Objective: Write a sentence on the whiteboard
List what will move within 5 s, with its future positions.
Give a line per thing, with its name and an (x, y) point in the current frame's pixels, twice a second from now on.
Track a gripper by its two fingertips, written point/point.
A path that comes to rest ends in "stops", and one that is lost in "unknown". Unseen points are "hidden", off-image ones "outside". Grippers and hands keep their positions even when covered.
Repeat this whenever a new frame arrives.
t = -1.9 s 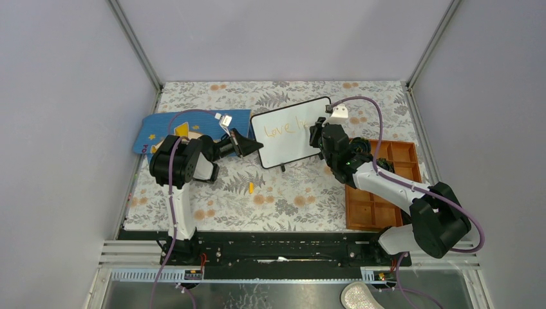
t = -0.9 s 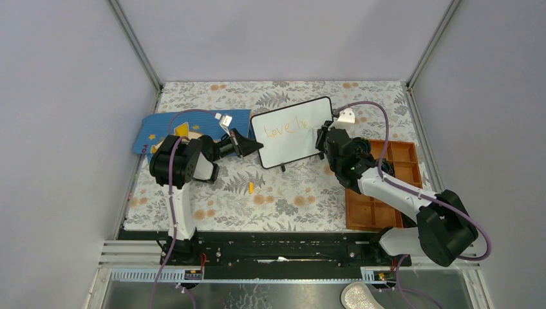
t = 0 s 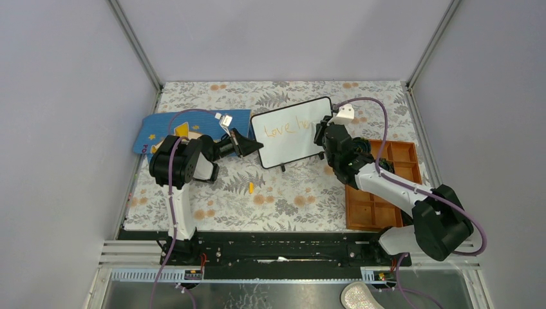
white marker with orange tip: (318, 125) (317, 124) (316, 125) (316, 126) (317, 126) (317, 124) (317, 122) (317, 121) (319, 119) (321, 118) (321, 115)
robot's right gripper: (319, 125)/(321, 125) (318, 123)/(320, 123) (315, 124)/(317, 124) (316, 127)/(318, 127) (318, 126)/(320, 127) (317, 123)/(319, 123) (317, 121)/(319, 121) (317, 122)/(319, 122) (318, 126)/(320, 126) (321, 122)/(323, 122) (322, 113)/(324, 113)

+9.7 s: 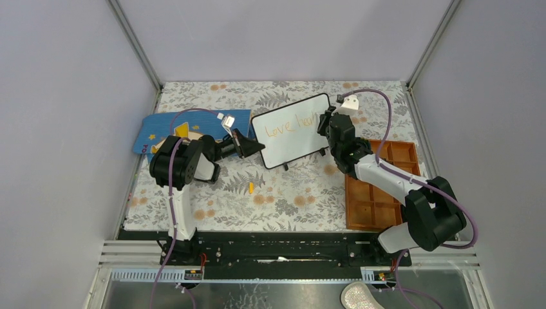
white marker with orange tip: (322, 115) (322, 117) (324, 121) (323, 122) (328, 119) (304, 154) (290, 160) (286, 158) stops
robot's right gripper: (323, 116)/(325, 116) (323, 117)/(325, 118) (325, 121)/(327, 122) (322, 122)/(324, 122) (330, 116)/(332, 116) (299, 156)/(301, 156) (291, 160)/(293, 160) (285, 154)/(287, 153) stops

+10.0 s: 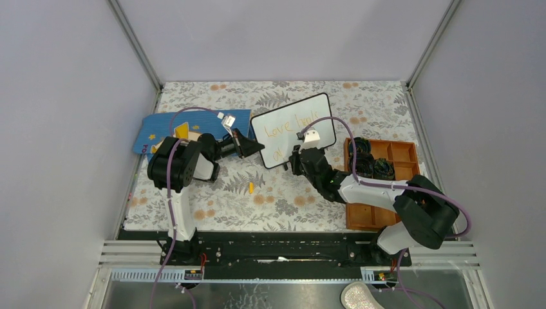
white marker with orange tip: (291, 158) (293, 151) (292, 145) (290, 146) (290, 147) (290, 148) (292, 153) (296, 155) stops
robot's right gripper: (291, 157)/(293, 157) (294, 153)/(296, 152) (292, 144)/(294, 144) (290, 145)/(292, 145) (290, 146)/(292, 146) (291, 148)/(293, 147) (294, 153)/(295, 153) (297, 154)/(299, 154) stops

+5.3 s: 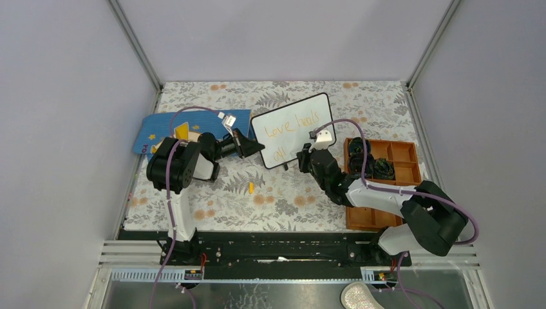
white marker with orange tip: (298, 154) (297, 154) (297, 154) (297, 154) (297, 153) (301, 152) (309, 153) (318, 154) (328, 156) (335, 158) (334, 159)
robot's left gripper: (263, 143)/(263, 143) (263, 143)/(263, 143) (263, 143)/(263, 143) (263, 143)/(263, 143) (263, 143)/(263, 143) (263, 143)/(263, 143) (263, 148)/(266, 149) (249, 139)/(257, 141) (214, 124)/(231, 118) (197, 151)/(211, 136) (215, 161)/(236, 154)
robot's right gripper: (299, 153)/(301, 153) (298, 153)/(300, 153) (298, 153)/(300, 153) (298, 153)/(300, 153) (299, 154)/(301, 153) (301, 148)/(303, 148) (313, 145)/(315, 145) (323, 152)/(325, 151) (333, 156)/(335, 155) (337, 158)/(339, 157) (333, 158)/(335, 158)

